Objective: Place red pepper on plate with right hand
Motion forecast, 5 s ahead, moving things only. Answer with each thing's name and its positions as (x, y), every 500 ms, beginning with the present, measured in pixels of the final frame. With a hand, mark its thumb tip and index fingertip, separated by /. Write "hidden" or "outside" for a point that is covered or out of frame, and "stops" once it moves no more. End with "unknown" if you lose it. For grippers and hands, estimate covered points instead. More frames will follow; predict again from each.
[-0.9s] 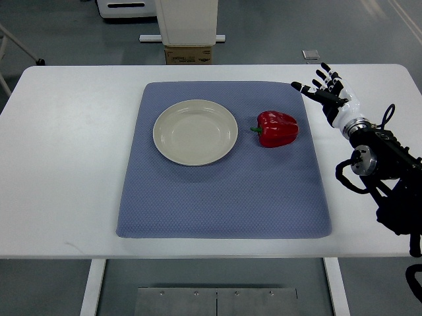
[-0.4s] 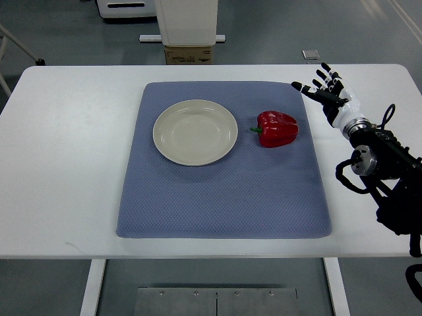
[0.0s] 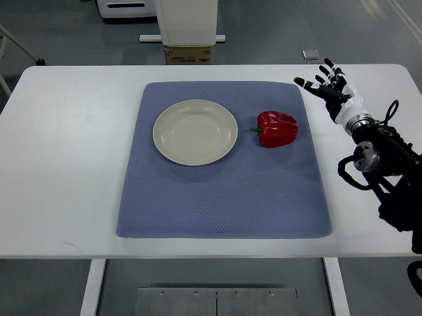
five-fingered robot hand: (295, 80)/(326, 59) (293, 80)/(323, 59) (298, 77)/(329, 57) (298, 74)/(330, 53) (289, 77)/(318, 52) (278, 87)/(301, 50) (266, 104)/(277, 51) (260, 132)/(255, 78) (266, 142)/(256, 91) (272, 144)/(260, 98) (270, 144)/(259, 103)

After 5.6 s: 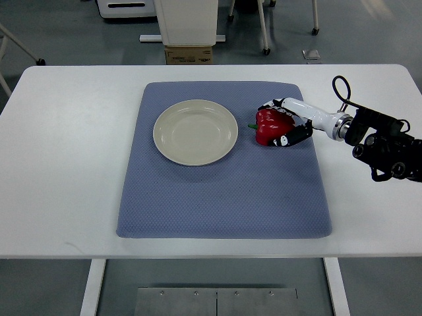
red bell pepper: (274, 127) (249, 121) (223, 115) (197, 109) (198, 119) (199, 128) (202, 132) stops
five-fingered robot hand: (269, 143)/(258, 109) (244, 137)/(232, 102) (220, 131)/(205, 95) (195, 124)/(179, 89) (195, 136)/(180, 100) (196, 145)/(181, 104) (200, 151)/(183, 98) (203, 139)/(190, 81) (224, 111)/(227, 57) (267, 82)/(293, 41) (290, 76)/(324, 52)

